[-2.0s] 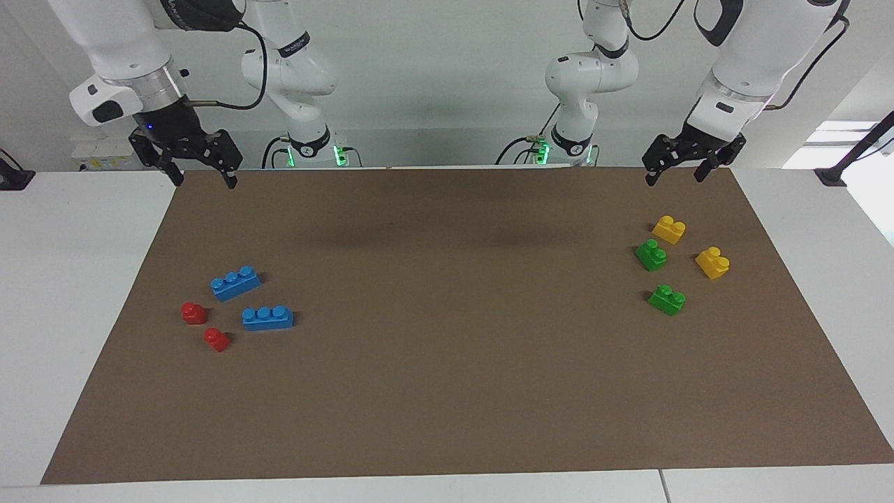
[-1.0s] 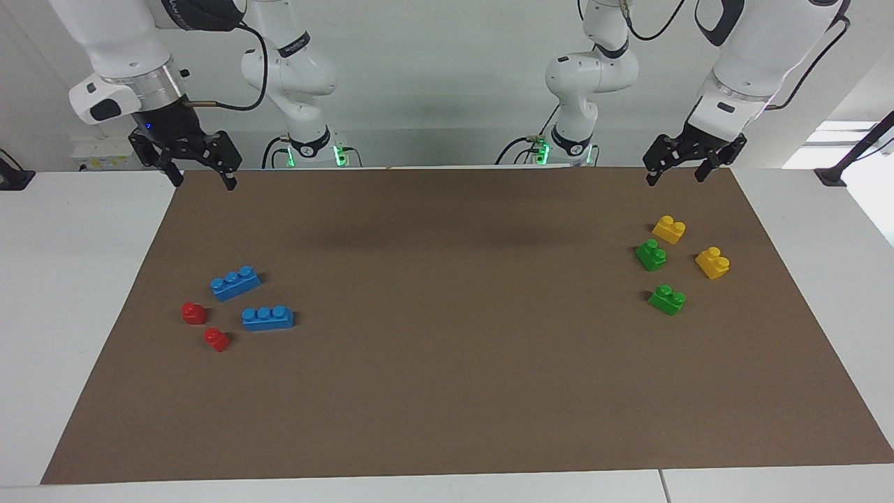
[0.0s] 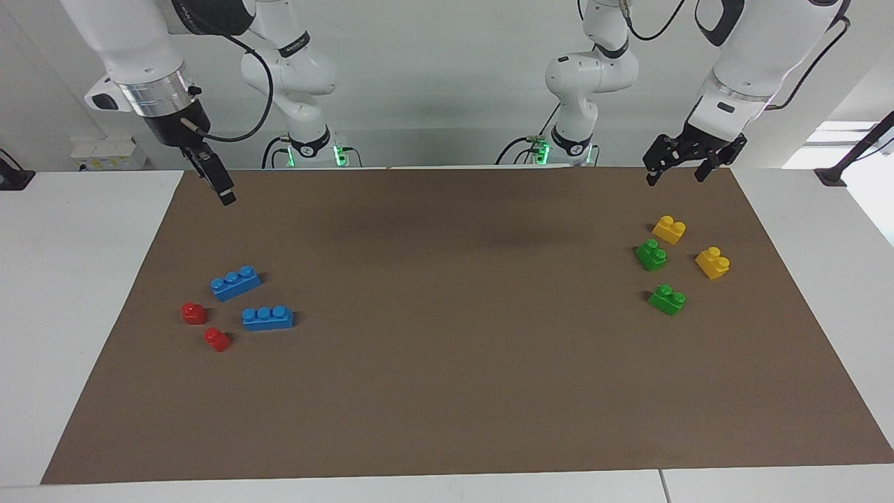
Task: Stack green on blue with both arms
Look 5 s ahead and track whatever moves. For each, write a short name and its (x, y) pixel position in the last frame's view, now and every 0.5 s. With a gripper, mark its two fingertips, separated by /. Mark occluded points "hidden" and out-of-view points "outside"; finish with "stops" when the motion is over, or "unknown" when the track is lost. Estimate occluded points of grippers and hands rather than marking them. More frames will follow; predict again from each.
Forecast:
robot's left gripper: (654, 182)/(698, 177) (654, 183)/(698, 177) (654, 203)/(684, 184) (666, 228)/(683, 204) (662, 268)/(675, 242) (670, 290)/(679, 264) (678, 302)/(686, 275) (680, 316)/(687, 288) (677, 324)/(682, 296) (676, 323)/(679, 300) (678, 319)/(679, 308)
robot's right gripper: (206, 176)/(229, 201) (229, 189)/(242, 219) (233, 207)/(242, 240) (233, 233)/(239, 268) (243, 264)/(240, 301) (242, 281)/(236, 319) (248, 288)/(243, 326) (253, 299)/(249, 336) (260, 297)/(257, 332) (257, 303)/(253, 338) (254, 310)/(250, 336)

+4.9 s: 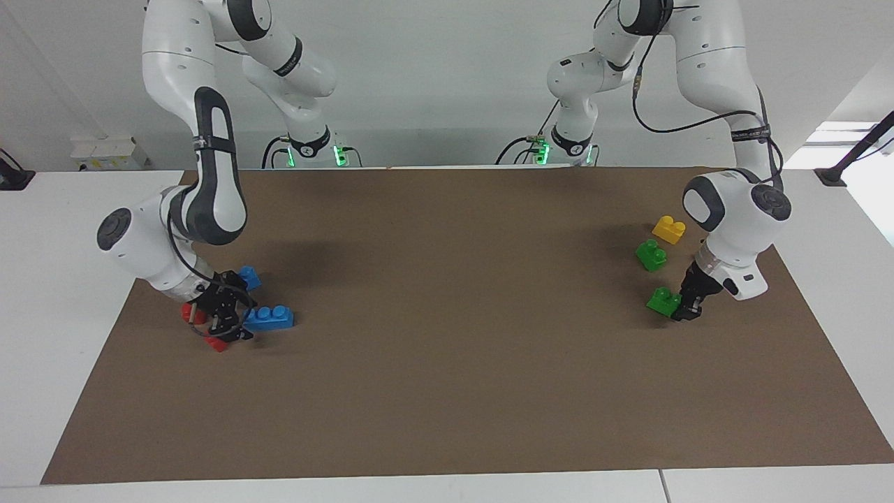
long blue brick: (268, 319) (270, 319) (281, 316) (347, 302) (423, 285) (435, 292) stops
green brick: (665, 302) (666, 302) (669, 280) (657, 271) (623, 272) (579, 271) (516, 262) (465, 253) (455, 255) (447, 264) (443, 270)
robot's left gripper: (678, 319)/(679, 308) (679, 319)/(680, 308) (686, 295)/(687, 283) (672, 287)/(669, 274) (637, 285)/(633, 271) (600, 282)/(593, 269) (521, 274)/(515, 262) (481, 263)/(475, 252) (471, 265)/(465, 255) (463, 274)/(458, 264) (458, 280)/(453, 269)
robot's right gripper: (254, 307)/(250, 337) (254, 318)/(253, 331) (259, 320)/(259, 333) (325, 304)/(325, 317) (409, 279)/(410, 293) (418, 289)/(418, 302) (428, 288)/(428, 300) (429, 290)/(430, 302) stops

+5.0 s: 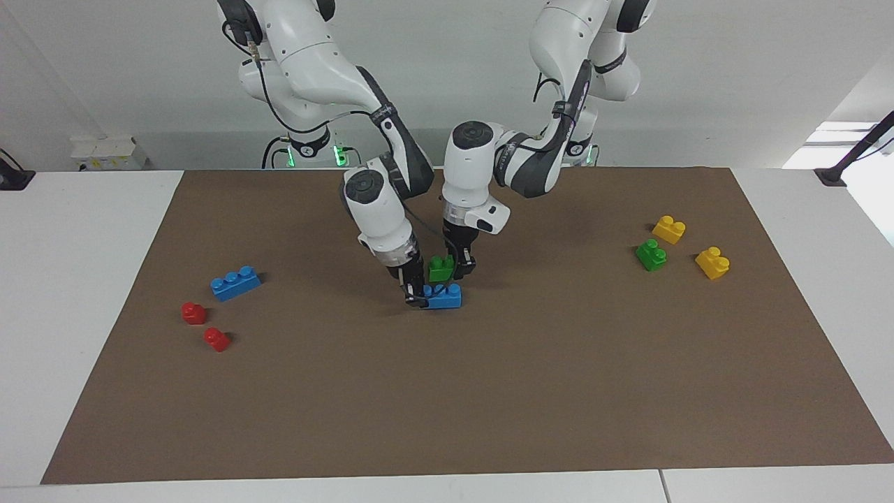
green brick: (443, 270) (443, 274) (446, 280) (445, 285) stops
robot's left gripper: (458, 280)/(453, 269) (458, 285)/(453, 275) (464, 293)/(459, 283) (462, 297)/(458, 287) (461, 300)/(457, 290) (466, 306)/(459, 286) (479, 313)/(469, 285) (507, 327)/(498, 298) (546, 344)/(539, 314) (587, 355)/(585, 325) (599, 355)/(604, 327)
robot's right gripper: (425, 295)/(425, 306) (424, 296)/(425, 307) (423, 297)/(424, 308) (422, 299)/(422, 310) (422, 298)/(422, 310) (422, 298)/(422, 310) (421, 297)/(422, 311) (419, 287)/(419, 318) (402, 288)/(399, 321) (339, 282)/(349, 314) (262, 271)/(294, 289)

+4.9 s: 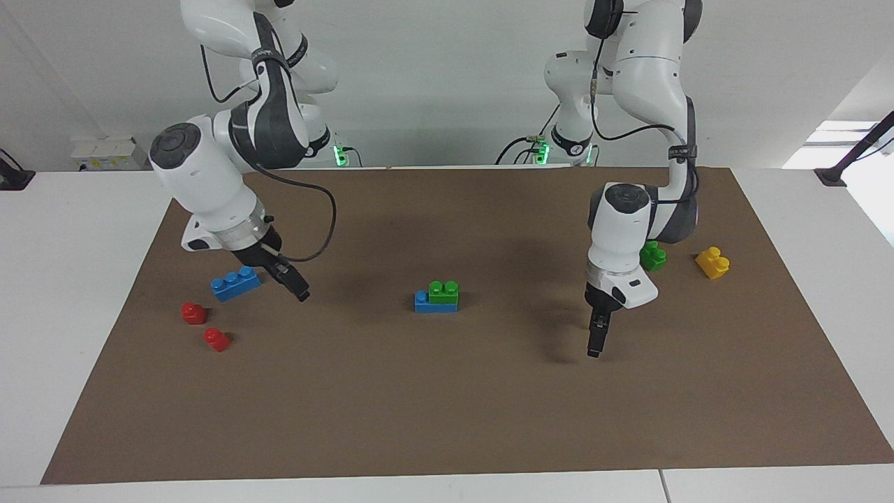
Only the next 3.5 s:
robot's left gripper: (595, 355)/(598, 326) (610, 349)/(622, 322) (623, 331)/(647, 307) (641, 298)/(678, 284) (660, 256)/(703, 250) (654, 213)/(698, 210) (656, 202)/(701, 200) (654, 205)/(697, 203)
robot's right gripper: (282, 276)/(307, 298) (236, 238)/(280, 246) (218, 189)/(270, 188) (210, 176)/(261, 176) (202, 177)/(253, 178) stops

